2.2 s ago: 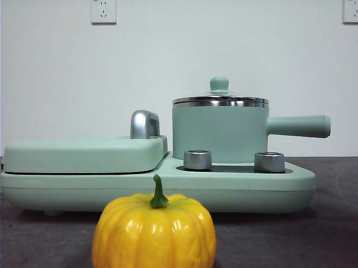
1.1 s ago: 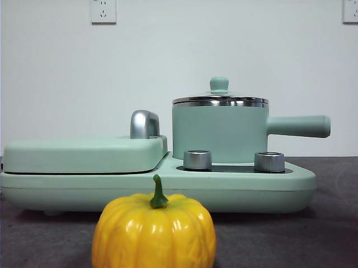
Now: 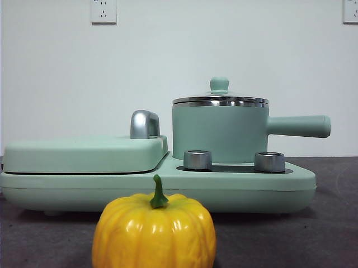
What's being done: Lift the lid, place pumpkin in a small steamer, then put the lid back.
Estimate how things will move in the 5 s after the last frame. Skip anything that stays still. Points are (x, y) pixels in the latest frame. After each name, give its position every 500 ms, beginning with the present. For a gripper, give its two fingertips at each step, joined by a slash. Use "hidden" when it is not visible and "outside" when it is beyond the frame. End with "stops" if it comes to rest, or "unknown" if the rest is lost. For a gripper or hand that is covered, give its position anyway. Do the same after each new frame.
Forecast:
glass lid with green knob: (220, 94) (220, 94) (220, 94) (220, 94) (220, 94) (220, 94) (220, 94) (220, 94) (220, 94) (209, 75) (154, 49)
left gripper: outside outside outside outside outside (149, 39)/(167, 30) (173, 53)/(191, 46) (211, 77)/(230, 71) (214, 88)/(231, 85) (202, 65)/(219, 61) (149, 35)/(166, 32)
right gripper: outside outside outside (302, 11)/(309, 13) (293, 13)/(311, 12) (289, 10)/(314, 12) (286, 5)/(314, 11) (285, 2)/(313, 9) (285, 2)/(313, 9) (285, 2)/(313, 9) (277, 4)/(302, 17)

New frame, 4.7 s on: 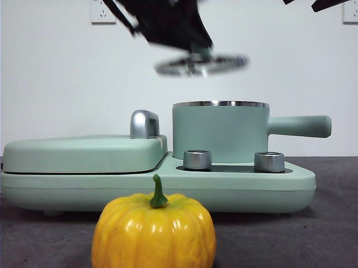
glass lid with green knob: (201, 62) (124, 41) (53, 39) (20, 38) (16, 36) (16, 36) (16, 36) (16, 35) stops
yellow pumpkin: (154, 237) (154, 237) (154, 237) (154, 237) (154, 237) (163, 235) (259, 123) (295, 46) (245, 52) (217, 96) (213, 121)
left gripper: (194, 49)/(211, 45) (120, 27)/(138, 24) (43, 22)/(64, 21) (6, 20)/(29, 18) (1, 18)/(24, 16) (1, 18)/(24, 16) (1, 18)/(24, 16) (2, 17)/(24, 15) stops
right gripper: (285, 2)/(313, 9) (272, 5)/(294, 22) (237, 54)/(250, 65) (181, 127)/(198, 121) (144, 217)/(171, 201) (154, 265)/(178, 240) (237, 131)/(281, 114) (268, 40)/(323, 33) (223, 48)/(271, 49) (199, 96)/(238, 95) (196, 127)/(232, 127)

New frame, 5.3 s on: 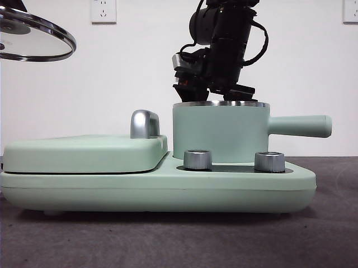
glass lid with green knob: (17, 33) (17, 33) (18, 32) (28, 30) (60, 36) (138, 56) (191, 67) (218, 90) (220, 91) stops
left gripper: (2, 15)/(25, 13) (2, 15)/(25, 13) (3, 14)/(26, 12) (15, 12)/(37, 10) (53, 20)/(75, 17) (128, 42)/(148, 37) (182, 56)/(200, 50) (209, 82)/(227, 77) (211, 83)/(229, 79) (213, 82)/(230, 79) (213, 85)/(231, 82)
right gripper: (195, 135)/(230, 134) (192, 114)/(234, 116) (211, 29)/(243, 39) (252, 9)/(286, 24) (310, 8)/(347, 24) (340, 20)/(357, 37) (345, 24)/(357, 41) (347, 27)/(357, 44) (350, 29)/(357, 46) (350, 30)/(357, 46) (353, 32)/(357, 48)

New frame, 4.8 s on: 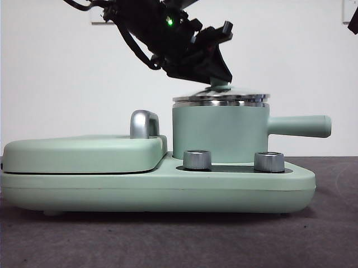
left gripper: (213, 84)/(230, 80) (214, 88)/(232, 85) (212, 90)/(233, 87) (187, 78)/(210, 70) (134, 80)/(159, 67) (57, 86)/(83, 68) (38, 56)/(57, 41) (41, 46)/(46, 40) outside outside outside
right gripper: (351, 31)/(357, 47) (356, 33)/(357, 50) (356, 33)/(357, 50) (355, 33)/(357, 50) (319, 40)/(348, 56) (257, 58)/(292, 73) (250, 59)/(275, 71) (254, 53)/(260, 58) (253, 51)/(258, 56) stops

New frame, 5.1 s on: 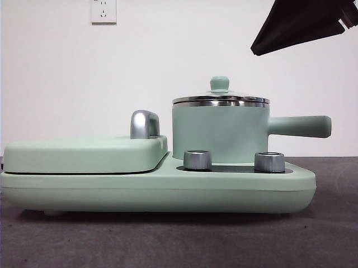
right gripper: (252, 49)/(257, 54) (250, 42)/(255, 47) (321, 54)/(325, 59) outside outside outside outside outside outside outside outside

